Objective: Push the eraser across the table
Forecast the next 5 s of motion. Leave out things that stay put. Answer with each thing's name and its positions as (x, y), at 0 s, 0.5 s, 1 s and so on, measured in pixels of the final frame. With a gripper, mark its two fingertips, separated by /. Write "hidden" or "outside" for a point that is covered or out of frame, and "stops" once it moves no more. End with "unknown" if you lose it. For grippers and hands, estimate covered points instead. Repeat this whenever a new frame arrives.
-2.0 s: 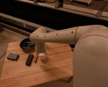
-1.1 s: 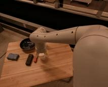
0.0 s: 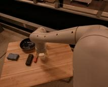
robot's right gripper: (38, 57)/(48, 56) (38, 56)/(48, 55) (39, 53)/(46, 53) (38, 55)/(39, 55) (33, 58)/(33, 58) (32, 55)/(32, 54) (34, 53)/(35, 53) (30, 58)/(30, 58) (29, 58)/(30, 57) (30, 60)/(30, 59) (29, 61)/(30, 61)

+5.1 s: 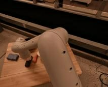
black eraser: (29, 61) (28, 65) (28, 68) (28, 68) (28, 68) (28, 67) (24, 70) (18, 73) (14, 76) (1, 81) hidden
robot's right gripper: (29, 61)/(29, 61) (28, 64)/(28, 63) (27, 66)/(28, 66) (28, 68)/(29, 68) (30, 65)/(30, 64) (32, 63)/(33, 63) (27, 66)/(28, 65) (22, 68)/(23, 68) (22, 70)/(23, 70) (20, 72)/(21, 71) (14, 76)/(15, 75)

